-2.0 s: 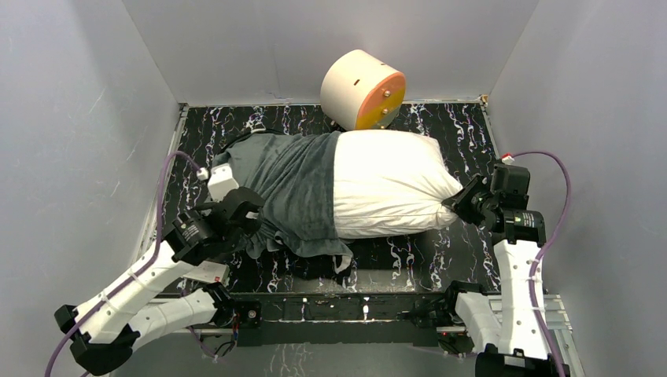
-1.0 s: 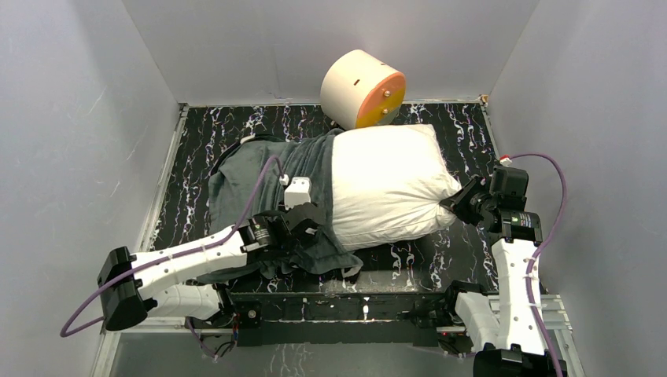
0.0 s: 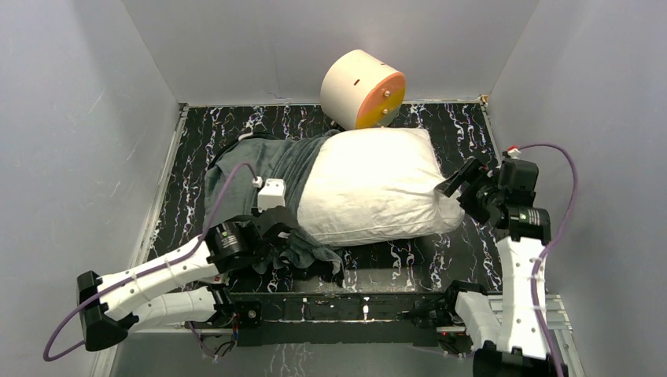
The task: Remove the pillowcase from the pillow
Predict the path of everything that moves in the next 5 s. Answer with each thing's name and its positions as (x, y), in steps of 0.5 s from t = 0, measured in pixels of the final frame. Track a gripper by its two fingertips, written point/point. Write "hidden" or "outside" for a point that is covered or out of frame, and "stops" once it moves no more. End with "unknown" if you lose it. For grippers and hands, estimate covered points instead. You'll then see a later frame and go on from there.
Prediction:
white pillow: (342, 188) (342, 189) (342, 190) (341, 189) (340, 185) (340, 185) (343, 186) (342, 187) (342, 187) (344, 194) (339, 203)
dark grey pillowcase: (262, 198) (262, 198) (262, 198) (262, 198) (262, 198) (261, 198) (262, 194) (260, 192) (260, 193) (263, 210) (271, 210)
robot's left gripper: (284, 227)/(284, 227) (285, 228)/(285, 228) (283, 227)/(286, 228) (282, 217)/(310, 220) (318, 260)/(345, 265) (321, 247)/(332, 246) (289, 254)/(289, 254) (285, 252)/(301, 251) (297, 244)/(326, 251) (280, 161)/(313, 165) (303, 135)/(327, 137)
robot's right gripper: (438, 186)/(459, 204) (417, 220)/(432, 238) (412, 218)/(423, 238) (420, 211)/(421, 214) (424, 197)/(424, 198) (428, 197)/(428, 198) (435, 203)/(435, 204) (435, 163)/(448, 176) (407, 141)/(421, 151) (364, 172)/(382, 173) (368, 206)/(378, 209)

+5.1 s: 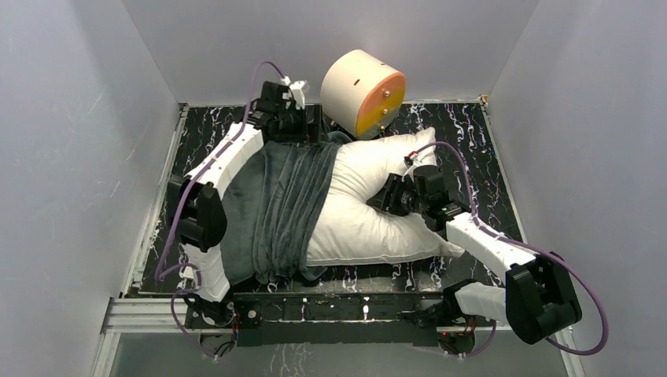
white pillow: (338, 204) (341, 204) (339, 208) (341, 215) (345, 217) (352, 213) (359, 210) (362, 208) stops
robot's left gripper: (306, 139)/(329, 141) (321, 155)/(321, 155) (321, 154)/(322, 154) (315, 149)/(326, 153) (325, 140)/(343, 147) (328, 148)/(328, 148) (288, 130)/(310, 135) (289, 132)/(314, 138) (304, 147)/(308, 148) (280, 140)/(307, 144) (240, 185)/(270, 182)
robot's right gripper: (368, 206)/(378, 209) (378, 165)/(404, 170) (376, 147)/(401, 153) (396, 164)/(396, 164) (396, 169)/(396, 169) (417, 161)/(417, 161) (434, 150)/(434, 150) (429, 153)/(429, 153) (429, 153)/(429, 153) (421, 146)/(428, 150) (367, 153)/(386, 152)

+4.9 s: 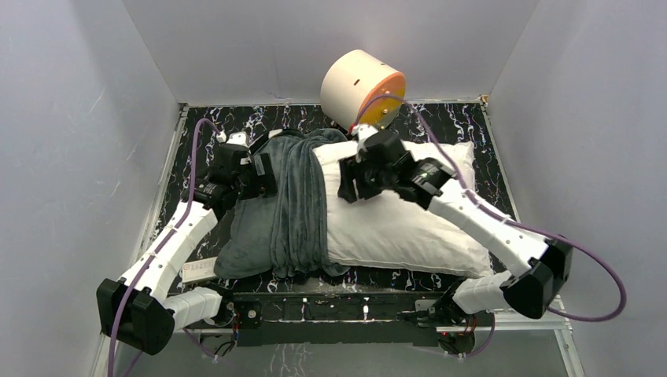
white pillow: (364, 204) (368, 200) (370, 199) (371, 199) (370, 198) (370, 198) (369, 201) (367, 203) (369, 196) (373, 185) (373, 185)
dark grey pillowcase: (281, 207) (284, 203) (285, 202) (286, 202) (284, 202) (281, 200) (279, 202) (278, 205) (284, 200) (295, 190) (295, 190)
robot's left gripper: (248, 189)/(277, 184) (261, 181)/(261, 181) (226, 181)/(253, 174) (239, 205)/(265, 197) (247, 227)/(247, 227) (221, 210)/(221, 210) (236, 213)/(239, 212) (226, 199)/(255, 189) (282, 230)/(307, 230) (306, 240)/(333, 240) (305, 233)/(307, 233)
robot's right gripper: (340, 192)/(358, 185) (369, 182)/(371, 182) (387, 170)/(390, 170) (382, 171)/(388, 172) (382, 169)/(387, 170) (390, 162)/(395, 163) (346, 197)/(363, 185) (343, 250)/(351, 221) (354, 213)/(355, 211) (357, 199)/(357, 199) (358, 198)/(358, 198)

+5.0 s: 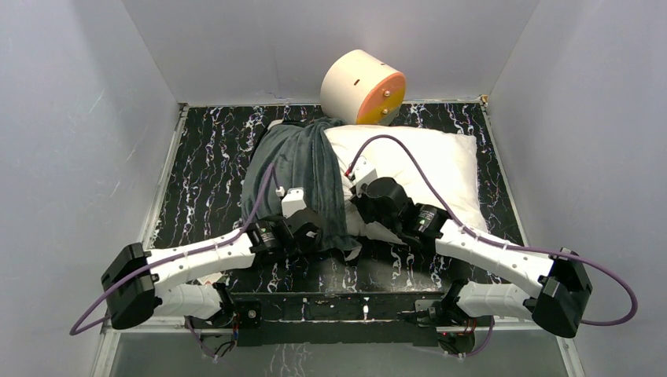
white pillow: (373, 185) (380, 186) (387, 187) (392, 191) (393, 192) (393, 193) (393, 194) (393, 194) (392, 193) (390, 193) (373, 192)
dark grey pillowcase: (295, 190) (304, 194) (312, 198) (317, 205) (318, 208) (317, 209) (317, 209) (317, 209) (315, 208) (310, 203) (289, 209)
robot's left gripper: (304, 239)/(319, 238) (289, 232)/(290, 232) (285, 206)/(317, 208) (246, 181)/(277, 173) (252, 198)/(269, 183) (264, 223)/(271, 204) (255, 227)/(262, 205) (257, 228)/(263, 210) (282, 207)/(282, 206) (233, 191)/(233, 191) (194, 202)/(194, 202)
robot's right gripper: (357, 199)/(357, 199) (367, 197)/(367, 197) (387, 203)/(387, 203) (393, 214)/(393, 214) (393, 218)/(393, 218) (389, 218)/(389, 218) (389, 219)/(389, 219) (389, 219)/(389, 219) (387, 220)/(387, 220) (388, 212)/(388, 212) (377, 211)/(377, 211)

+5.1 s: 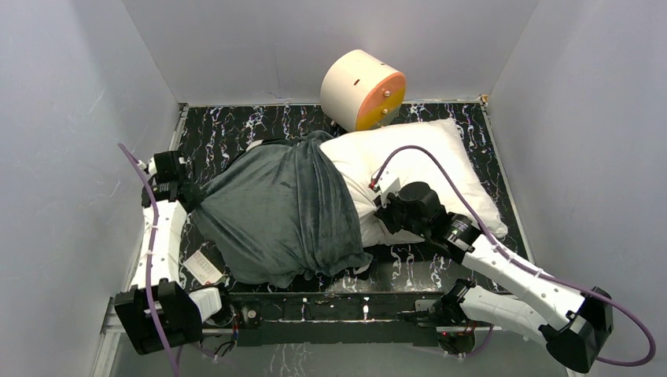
dark grey pillowcase: (283, 211) (275, 200) (279, 204) (285, 209) (286, 207) (283, 206) stops
robot's left gripper: (194, 202)/(194, 202) (173, 174)/(173, 174) (193, 193)/(202, 184) (254, 195)/(264, 179) (228, 174)/(228, 174) (197, 182)/(197, 182) (215, 189)/(215, 189) (214, 190)/(214, 190) (197, 188)/(198, 187) (212, 154)/(230, 139) (265, 158)/(269, 147)
robot's right gripper: (378, 211)/(378, 211) (374, 210)/(374, 210) (372, 211)/(372, 211) (372, 211)/(372, 211) (373, 210)/(373, 210) (371, 209)/(371, 209) (356, 175)/(380, 160) (366, 148)/(396, 149) (403, 150)/(428, 163) (404, 163)/(430, 172) (401, 164)/(428, 171)

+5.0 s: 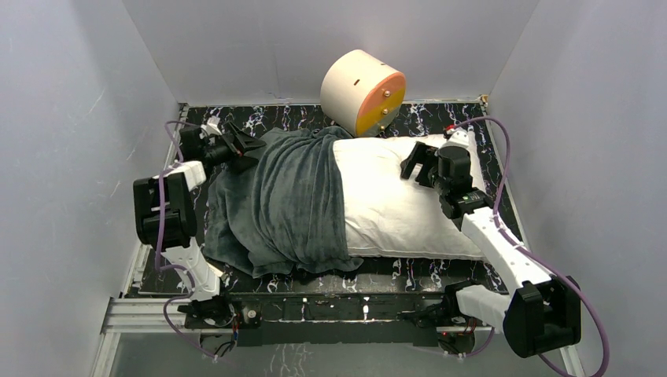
dark grey pillowcase: (280, 204) (280, 205) (279, 207) (280, 210) (281, 210) (283, 209) (284, 209) (285, 208) (287, 201) (287, 192) (286, 192)
robot's left gripper: (258, 159)/(265, 144) (264, 153)/(264, 153) (246, 153)/(246, 153) (212, 165)/(213, 163) (218, 194)/(236, 177) (236, 231)/(252, 214) (232, 250)/(245, 229) (251, 254)/(256, 236) (259, 239)/(259, 239) (182, 207)/(182, 207) (199, 206)/(200, 205)
robot's right gripper: (402, 165)/(428, 172) (388, 163)/(410, 163) (358, 172)/(381, 172) (363, 167)/(383, 172) (363, 164)/(386, 171) (362, 160)/(387, 169) (362, 160)/(388, 169) (364, 160)/(389, 169) (367, 158)/(393, 168) (384, 158)/(407, 169) (390, 160)/(415, 168)

